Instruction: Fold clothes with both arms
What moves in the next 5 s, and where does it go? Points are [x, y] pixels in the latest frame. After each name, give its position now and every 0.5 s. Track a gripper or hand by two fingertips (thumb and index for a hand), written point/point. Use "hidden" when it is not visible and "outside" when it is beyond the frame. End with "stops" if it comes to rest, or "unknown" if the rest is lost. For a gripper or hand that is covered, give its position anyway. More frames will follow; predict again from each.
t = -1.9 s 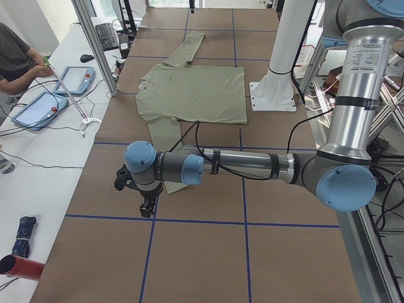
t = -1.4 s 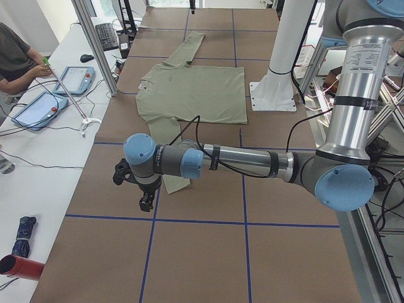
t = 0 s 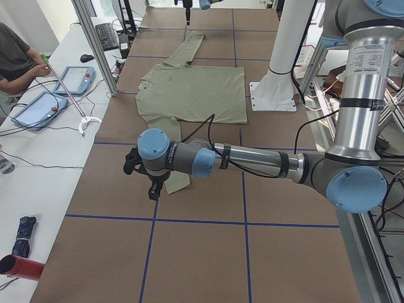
robot's right gripper: [189, 26]/[189, 21] [190, 30]/[190, 26] [192, 32]/[193, 28] [194, 34]/[194, 30] [195, 35]/[195, 33] [193, 34]/[194, 33] [192, 33]/[192, 33] [188, 29]/[188, 29] [179, 42]/[179, 42] [174, 76]/[174, 76] [174, 102]/[174, 102]

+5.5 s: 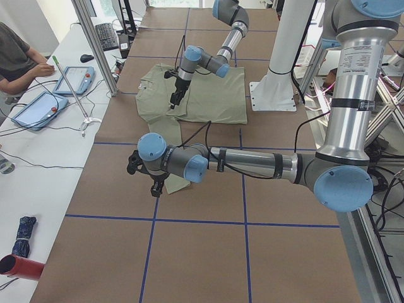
olive green long-sleeve shirt: [188, 104] [188, 104] [188, 104] [188, 104] [188, 104] [188, 102] [189, 99] [189, 96] stops
hand on the left: [45, 61]/[47, 63] [45, 57]/[49, 58] [45, 54]/[51, 54] stops
robot's left gripper: [160, 192]/[167, 172] [165, 201]/[168, 183] [169, 197]/[171, 183] [169, 194]/[171, 182] [169, 194]/[171, 183] [171, 181]/[171, 181] [168, 137]/[168, 137] [173, 78]/[173, 78] [185, 59]/[185, 59] [192, 65]/[189, 53] [202, 77]/[200, 65]
robot's right gripper: [172, 108]/[177, 105] [174, 88]/[181, 84] [179, 73]/[186, 70] [180, 71]/[186, 68] [180, 71]/[186, 68] [180, 70]/[186, 67] [181, 56]/[187, 53] [183, 38]/[186, 34] [184, 36]/[187, 32] [186, 39]/[189, 35] [202, 60]/[205, 56]

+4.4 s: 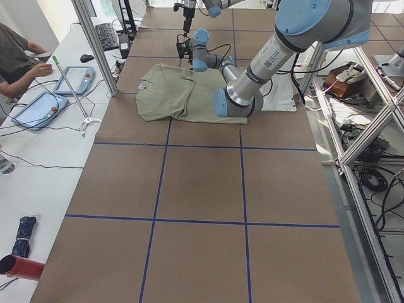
robot's left gripper: [189, 62]/[187, 53] [201, 75]/[198, 62] [205, 84]/[203, 71] [205, 86]/[202, 73] [205, 86]/[202, 73] [205, 86]/[202, 73] [205, 86]/[202, 73] [208, 91]/[205, 79] [227, 111]/[223, 99] [247, 123]/[242, 114] [249, 125]/[245, 117]
robot's right gripper: [185, 37]/[188, 33] [197, 56]/[200, 52] [221, 68]/[225, 64] [233, 70]/[239, 65] [238, 71]/[243, 66] [240, 71]/[245, 67] [241, 71]/[244, 68] [243, 68]/[243, 68] stops

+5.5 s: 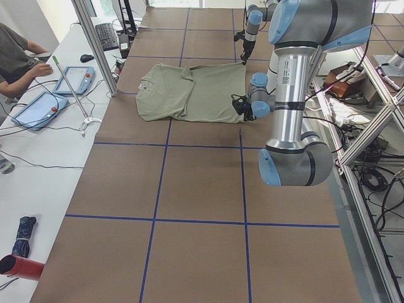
olive green long-sleeve shirt: [193, 93] [197, 92] [197, 92] [190, 94] [183, 95] [181, 95] stops
robot's left gripper: [245, 120]/[245, 120] [252, 111]/[252, 111] [261, 94]/[261, 94] [229, 86]/[229, 86] [188, 97]/[188, 97] [167, 109]/[167, 109] [158, 118]/[158, 117] [156, 119]/[156, 119] [156, 121]/[155, 114] stops
robot's right gripper: [244, 65]/[244, 64] [246, 63]/[246, 63] [249, 53]/[249, 53] [227, 52]/[228, 52] [195, 52]/[195, 52] [175, 59]/[175, 59] [168, 65]/[168, 65] [165, 65]/[166, 65] [164, 65]/[168, 61] [183, 62]/[189, 58] [196, 67]/[203, 63]

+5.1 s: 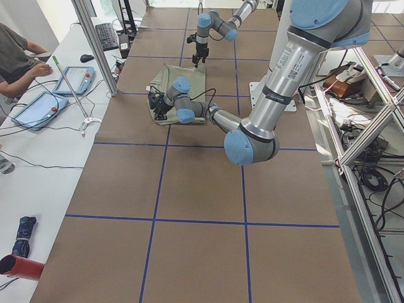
olive green long-sleeve shirt: [179, 95] [179, 95] [181, 93] [192, 89] [210, 83] [218, 81] [218, 81] [218, 81] [218, 81] [217, 82] [211, 86]
robot's left gripper: [156, 119]/[155, 112] [156, 118]/[155, 111] [156, 118]/[155, 111] [168, 110]/[167, 102] [194, 100]/[191, 89] [207, 100]/[203, 89] [217, 103]/[212, 94] [216, 108]/[212, 100] [215, 112]/[211, 105] [214, 113]/[212, 107] [200, 110]/[200, 109]
robot's right gripper: [197, 68]/[203, 63] [200, 69]/[205, 66] [205, 66]/[206, 66] [229, 58]/[229, 58] [261, 61]/[261, 61] [253, 64]/[257, 58] [227, 58]/[235, 53] [215, 56]/[223, 52] stops

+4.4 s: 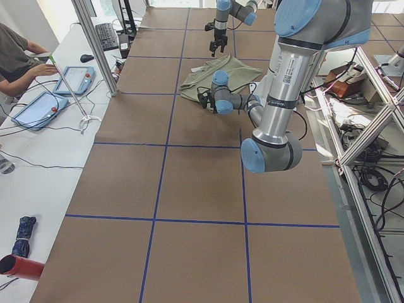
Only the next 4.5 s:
olive green long-sleeve shirt: [218, 81] [212, 85] [206, 88] [198, 92] [191, 96] [186, 98] stops
robot's left gripper: [215, 113]/[211, 107] [206, 110]/[206, 110] [166, 109]/[165, 108] [142, 112]/[141, 111] [154, 108]/[152, 99] [164, 107]/[163, 98] [165, 110]/[164, 101] stops
robot's right gripper: [213, 57]/[222, 53] [213, 58]/[221, 54] [212, 57]/[220, 54] [208, 57]/[216, 54] [209, 67]/[216, 63] [218, 77]/[218, 70] [223, 80]/[218, 75] [224, 82]/[219, 78] [222, 83]/[219, 81] [218, 81]/[218, 81]

